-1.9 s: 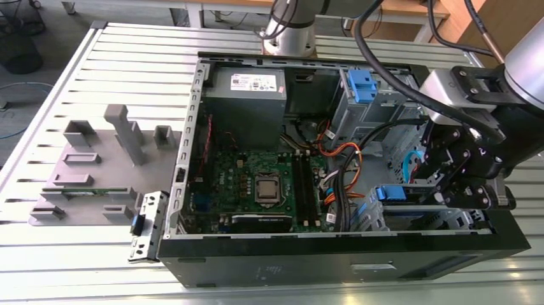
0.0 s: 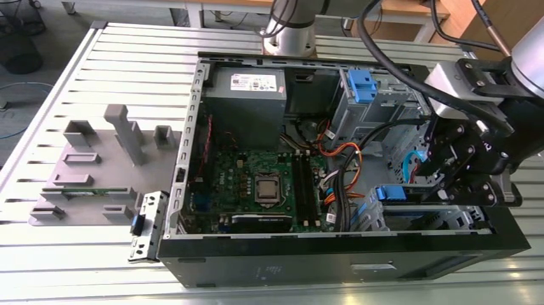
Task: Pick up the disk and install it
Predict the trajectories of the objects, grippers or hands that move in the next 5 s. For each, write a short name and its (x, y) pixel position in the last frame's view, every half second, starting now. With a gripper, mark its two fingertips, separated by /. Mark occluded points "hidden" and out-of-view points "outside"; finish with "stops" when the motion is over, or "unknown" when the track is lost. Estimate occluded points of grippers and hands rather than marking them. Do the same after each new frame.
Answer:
gripper: (422, 174)/(430, 197) (426, 170)/(435, 192) (428, 168)/(436, 191) (426, 163)/(434, 185) (424, 159)/(432, 181) (422, 155)/(430, 177) (422, 154)/(430, 175) (424, 151)/(433, 172) (424, 150)/(433, 172) (425, 150)/(434, 172) (429, 151)/(438, 172)

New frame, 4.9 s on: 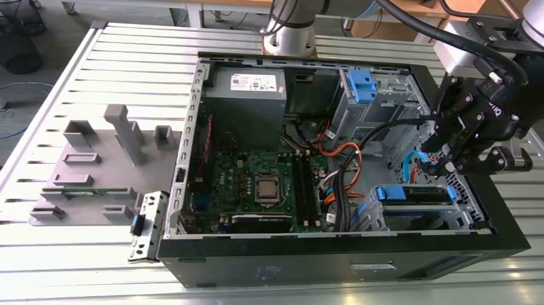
gripper: (428, 151)/(437, 172) (431, 152)/(440, 173) (427, 156)/(436, 176) (426, 157)/(434, 178) (425, 158)/(434, 179) (426, 158)/(434, 179) (426, 158)/(434, 179) (426, 159)/(433, 178) (428, 167)/(430, 171) stops

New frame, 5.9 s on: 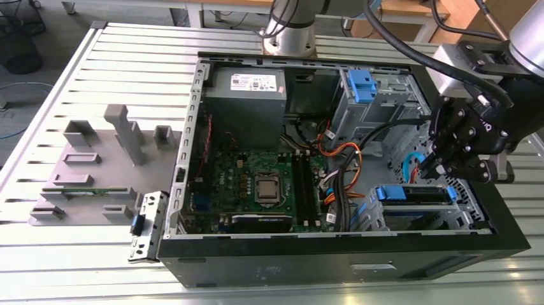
gripper: (427, 169)/(428, 173) (426, 170)/(428, 174) (427, 172)/(428, 176) (426, 174)/(428, 178) (426, 176)/(427, 180) (426, 176)/(427, 180) stops

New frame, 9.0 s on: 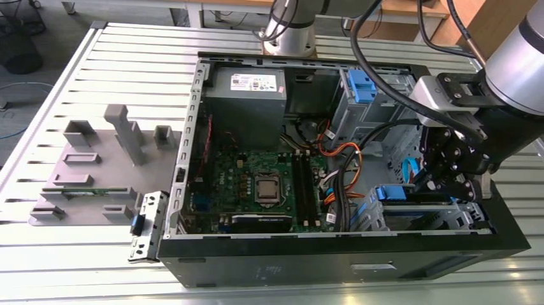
gripper: (420, 184)/(421, 187) (420, 184)/(421, 188) (420, 184)/(421, 188) (419, 181)/(422, 190) (421, 179)/(425, 188) (426, 174)/(430, 183) (428, 172)/(432, 181) (430, 172)/(434, 181) (434, 172)/(438, 181) stops

